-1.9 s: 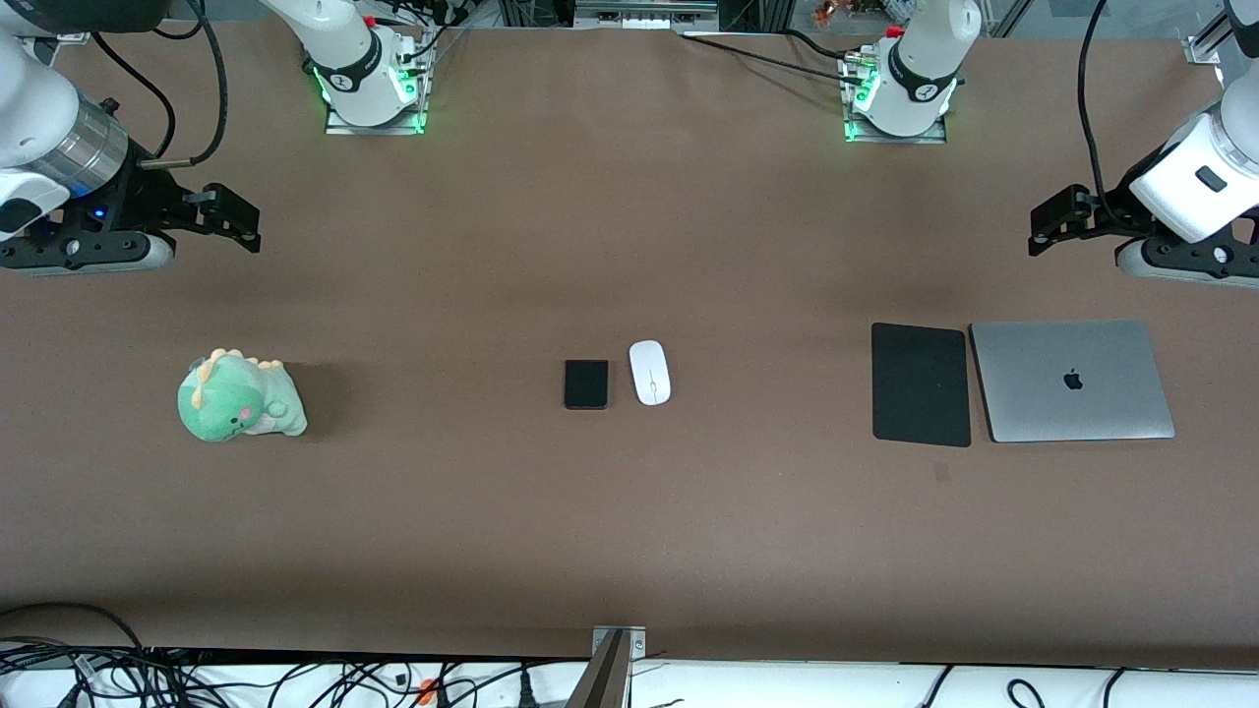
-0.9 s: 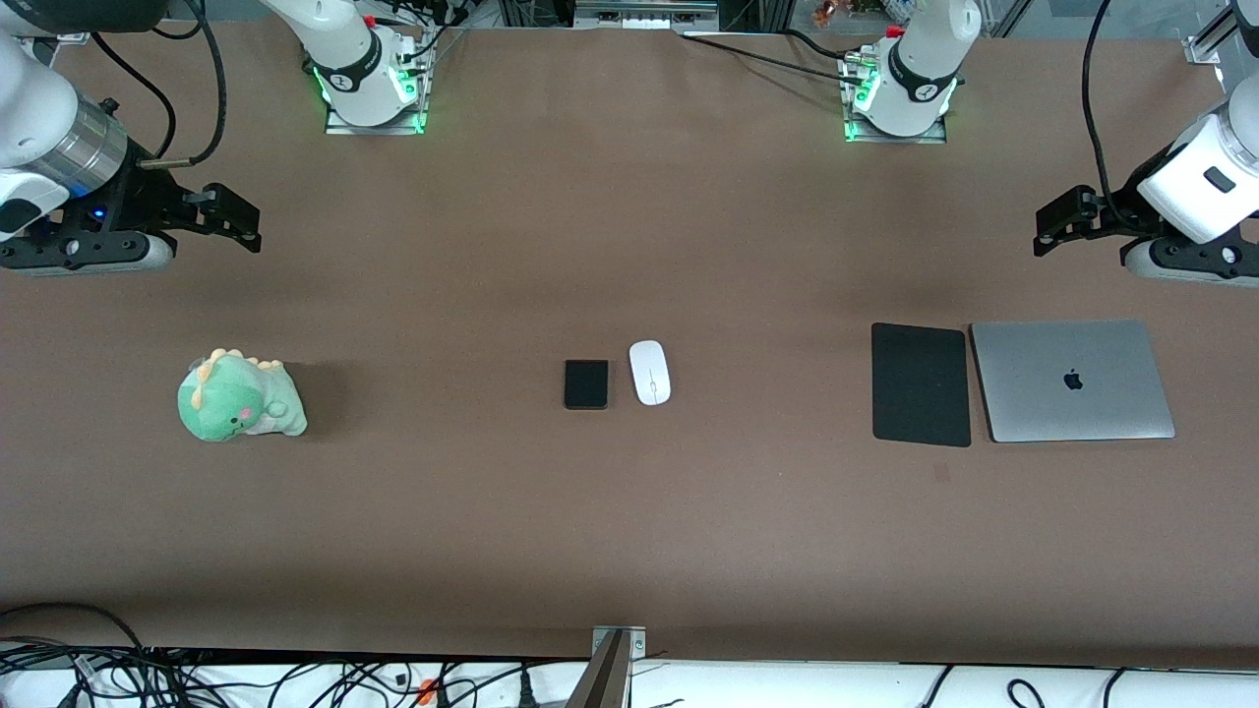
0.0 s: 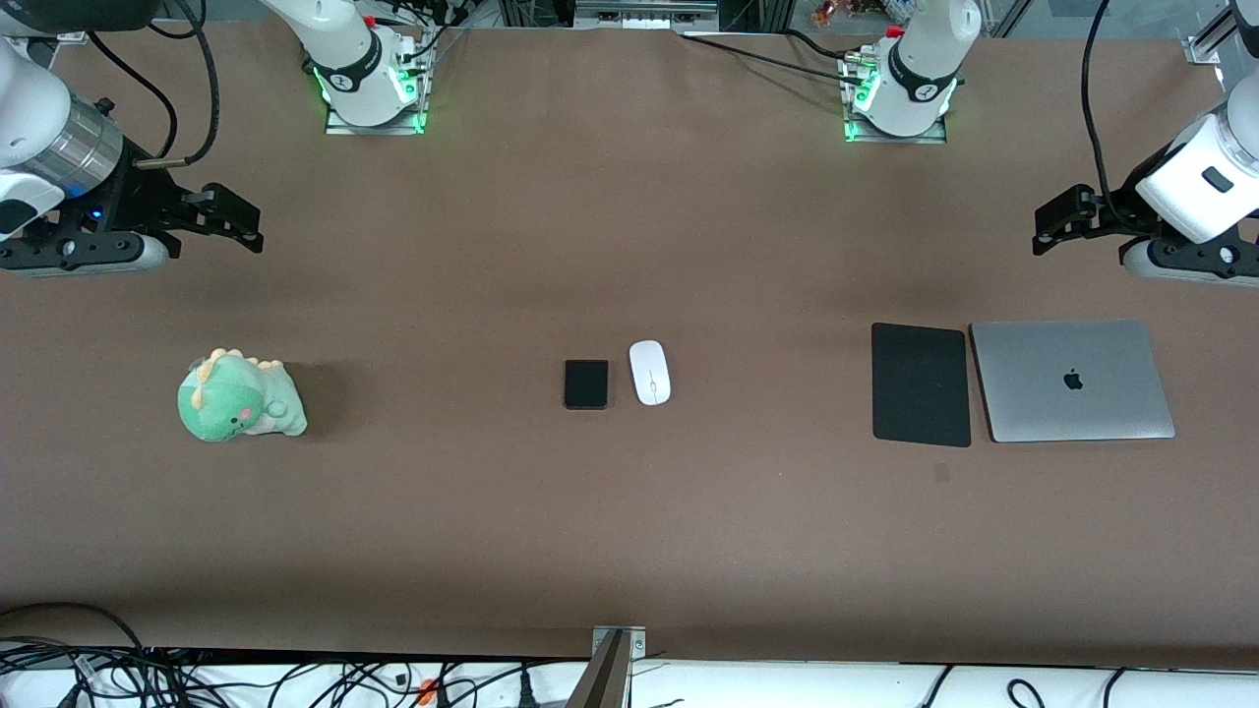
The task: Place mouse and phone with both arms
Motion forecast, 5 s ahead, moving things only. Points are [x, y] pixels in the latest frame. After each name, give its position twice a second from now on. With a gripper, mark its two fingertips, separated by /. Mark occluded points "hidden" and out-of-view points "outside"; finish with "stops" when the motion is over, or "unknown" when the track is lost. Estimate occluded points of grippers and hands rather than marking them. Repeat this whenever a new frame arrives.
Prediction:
robot's left gripper: [1037, 246]/[1117, 254] [1031, 247]/[1110, 255] [980, 244]/[1058, 251] [885, 295]/[953, 303] [791, 338]/[854, 340] [730, 367]/[788, 368] [680, 368]/[735, 367] [656, 367]/[709, 363] [628, 371]/[679, 366] [618, 374]/[667, 370] [637, 384]/[670, 381]
robot's right gripper: [179, 255]/[254, 250] [177, 255]/[252, 250] [176, 251]/[251, 247] [177, 251]/[252, 246] [179, 251]/[254, 246] [183, 251]/[257, 245] [184, 250]/[258, 244] [181, 252]/[256, 243] [187, 258]/[261, 249] [203, 263]/[275, 253] [264, 291]/[333, 277]

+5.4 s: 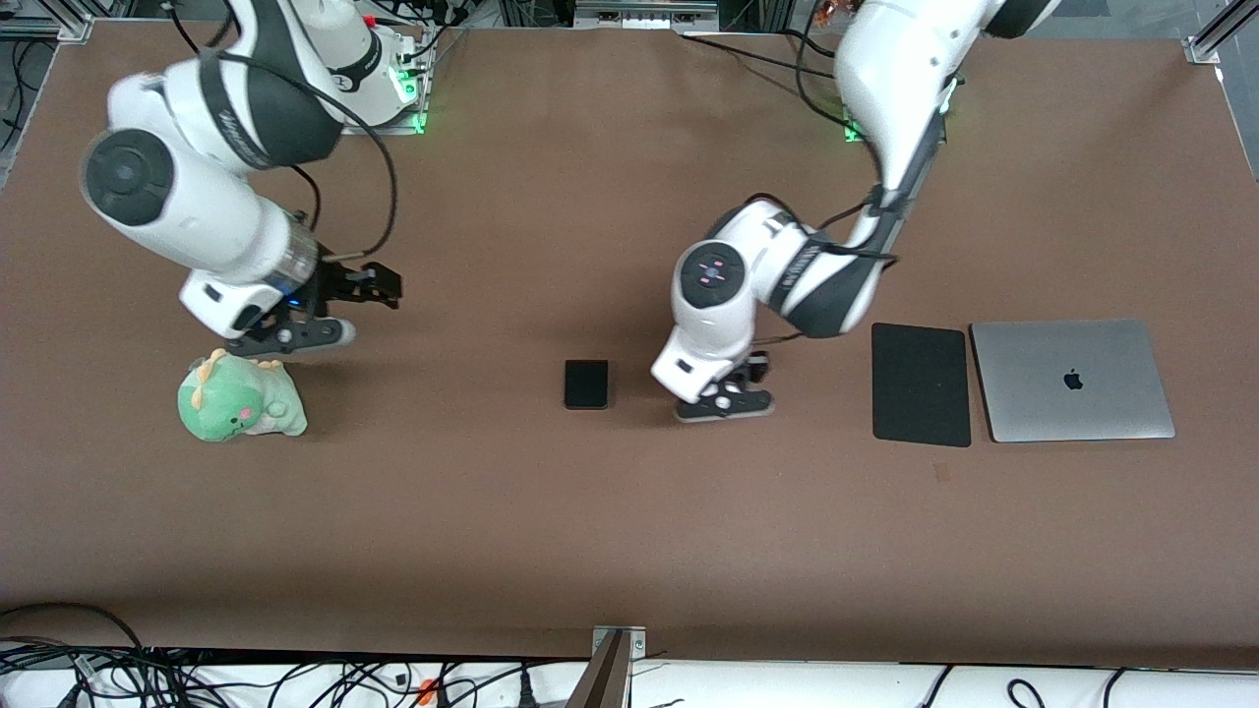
small black phone: [586, 384] [586, 384] [586, 384] [586, 384] [586, 384] [573, 389] [492, 403] [398, 402] [374, 395] stops
robot's left gripper: [700, 387]/[736, 383] [870, 401]/[909, 408] [910, 389]/[945, 397] [907, 376]/[940, 383] [903, 385]/[954, 392] [934, 383]/[994, 392] [986, 357]/[1058, 366] [1030, 320]/[1113, 330] [1042, 284]/[1128, 292] [1059, 248]/[1141, 251] [1053, 248]/[1135, 253]
robot's right gripper: [326, 313]/[390, 304] [461, 341]/[518, 340] [556, 345]/[608, 343] [557, 368]/[608, 365] [561, 378]/[610, 376] [562, 384]/[602, 383] [475, 404]/[519, 401] [357, 398]/[401, 391] [350, 394]/[392, 388] [338, 395]/[391, 389] [277, 358]/[341, 352]

